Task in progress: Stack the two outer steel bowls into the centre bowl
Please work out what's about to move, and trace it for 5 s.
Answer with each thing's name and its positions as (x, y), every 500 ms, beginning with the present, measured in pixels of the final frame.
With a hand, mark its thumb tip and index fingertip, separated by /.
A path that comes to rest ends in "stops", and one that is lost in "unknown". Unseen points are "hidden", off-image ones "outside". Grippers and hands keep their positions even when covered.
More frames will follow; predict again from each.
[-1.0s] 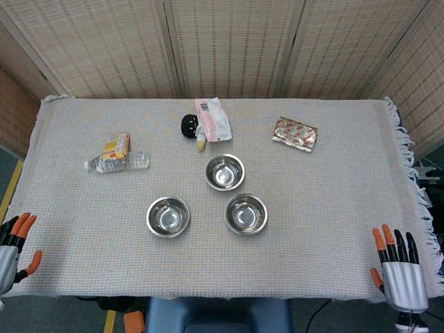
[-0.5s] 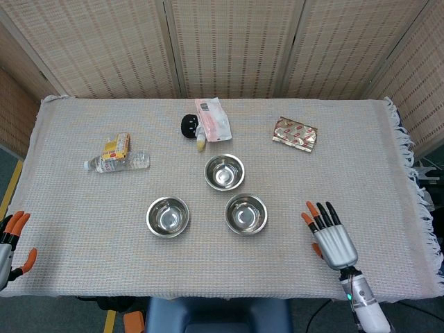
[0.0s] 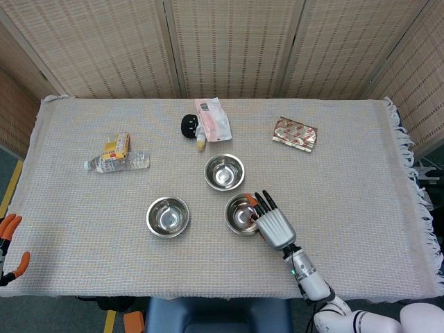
steel bowl: (246, 214) (248, 204) (238, 171) (230, 166) (226, 171) stops
steel bowl: (168, 216) (168, 216) (168, 216) (168, 216) (168, 216) (168, 216) (168, 216) (168, 216) (182, 214) (187, 187) (207, 168)
left robot hand: (27, 253)/(20, 217) (27, 254)/(21, 219) (27, 254)/(21, 219) (27, 254)/(20, 219) (28, 255)/(21, 219) (64, 255)/(64, 221) (120, 250)/(127, 219) (155, 243)/(164, 212) (171, 228)/(179, 203) (175, 198)/(180, 175) (198, 180)/(203, 155)
right robot hand: (256, 224)/(247, 195) (251, 213)/(241, 184) (241, 183)/(234, 151) (236, 182)/(228, 148) (236, 193)/(223, 157) (307, 225)/(305, 186) (372, 256)/(382, 215) (377, 259)/(385, 217) (382, 261)/(391, 217) (387, 259)/(398, 216) (393, 260)/(407, 215)

